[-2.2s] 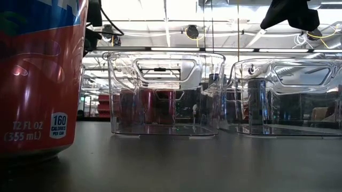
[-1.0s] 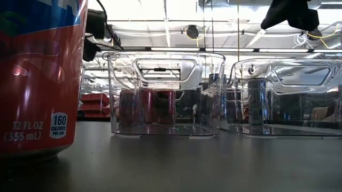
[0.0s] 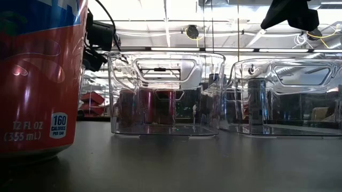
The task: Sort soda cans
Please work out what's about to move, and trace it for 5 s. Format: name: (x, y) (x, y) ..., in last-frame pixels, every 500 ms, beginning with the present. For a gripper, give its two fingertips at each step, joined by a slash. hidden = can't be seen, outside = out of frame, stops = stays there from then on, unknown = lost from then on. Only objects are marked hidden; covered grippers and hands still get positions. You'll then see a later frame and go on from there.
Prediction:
clear plastic bin: (37, 97) (57, 97) (58, 96) (51, 97) (58, 96) (63, 95) (60, 94) (62, 94) (64, 94) stops
robot's left gripper: (66, 96)/(67, 96) (70, 96)/(70, 96) (88, 88)/(88, 88) (96, 95)/(96, 95) (111, 94)/(111, 94) (111, 96)/(111, 96) (115, 95)/(115, 95) (115, 95)/(114, 95) (116, 95)/(115, 95) (120, 95)/(118, 95) (114, 87)/(112, 86)

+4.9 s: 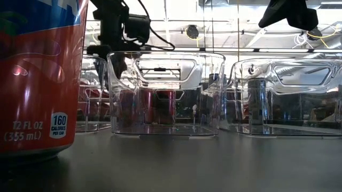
clear plastic bin: (66, 94) (66, 94) (66, 94) (66, 94) (66, 94) (66, 94) (65, 94) (64, 94) (58, 94) (57, 94) (61, 94)
robot's left gripper: (114, 90)/(111, 89) (100, 78)/(100, 77) (80, 72)/(86, 71) (62, 79)/(70, 78) (56, 77)/(65, 77) (54, 83)/(63, 83) (44, 100)/(54, 100) (48, 100)/(52, 100) (48, 100)/(49, 100) (45, 99)/(46, 99) (52, 100)/(53, 100)

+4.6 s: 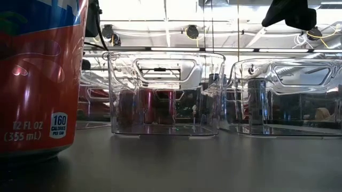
clear plastic bin: (57, 94) (62, 94) stops
clear plastic bin: (289, 98) (289, 98) (289, 98) (289, 98) (289, 98) (289, 98) (289, 98) (289, 98) (290, 98) (301, 96) (296, 96)
robot's left gripper: (46, 99)/(48, 99) (52, 100)/(53, 100) (51, 100)/(53, 100) (44, 100)/(54, 100) (60, 76)/(68, 74) (77, 47)/(81, 42) (84, 47)/(84, 44) (84, 47)/(85, 44) (85, 47)/(85, 44) (89, 45)/(90, 42) (89, 45)/(90, 42)
robot's right gripper: (262, 25)/(262, 25) (264, 25)/(264, 25) (266, 24)/(266, 25) (266, 24)/(266, 25) (265, 24)/(265, 25) (265, 46)/(266, 47) (270, 67)/(278, 70) (278, 90)/(293, 91) (285, 107)/(292, 108) (285, 107)/(285, 107) (290, 107)/(290, 107)

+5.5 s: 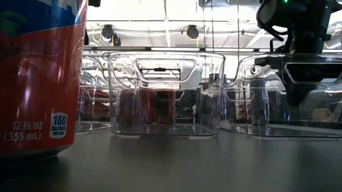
robot's left gripper: (89, 45)/(89, 42) (89, 45)/(89, 42) (89, 45)/(89, 42) (94, 43)/(94, 39) (109, 33)/(110, 28) (113, 30)/(114, 25) (113, 30)/(114, 25) (119, 24)/(120, 19) (118, 27)/(122, 17) (118, 30)/(132, 9) (128, 22)/outside
robot's right gripper: (288, 106)/(291, 107) (283, 103)/(294, 105) (279, 76)/(289, 81) (281, 54)/(289, 62) (281, 15)/(283, 25) (259, 8)/(260, 16) (236, 19)/(238, 26) (234, 24)/(237, 31) (238, 28)/(242, 35) (261, 45)/(263, 48) (262, 46)/(264, 49)

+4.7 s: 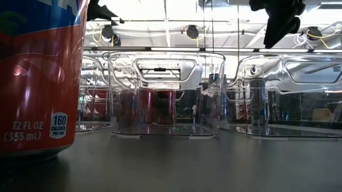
robot's left gripper: (126, 22)/outside (128, 23)/outside (118, 45)/(134, 30) (114, 62)/(127, 50) (118, 63)/(128, 56) (117, 66)/(126, 60) (121, 70)/(129, 63) (123, 70)/(129, 65) (124, 75)/(131, 69) (125, 85)/(135, 81) (123, 92)/(134, 89)
robot's right gripper: (263, 46)/(265, 49) (259, 46)/(262, 49) (256, 46)/(260, 49) (256, 46)/(260, 49) stops

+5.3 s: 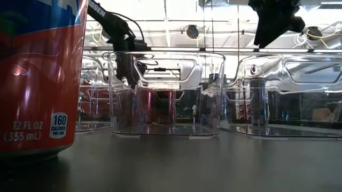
red and blue Fanta can: (128, 107) (128, 107) (124, 100) (115, 71) (101, 35) (93, 43) (81, 79) (75, 102) stops
robot's left gripper: (123, 97)/(134, 94) (122, 98)/(133, 97) (120, 94)/(130, 92) (109, 63)/(120, 57) (96, 33)/(108, 18) (86, 42)/(100, 31) (76, 74)/(91, 68) (71, 89)/(86, 86) stops

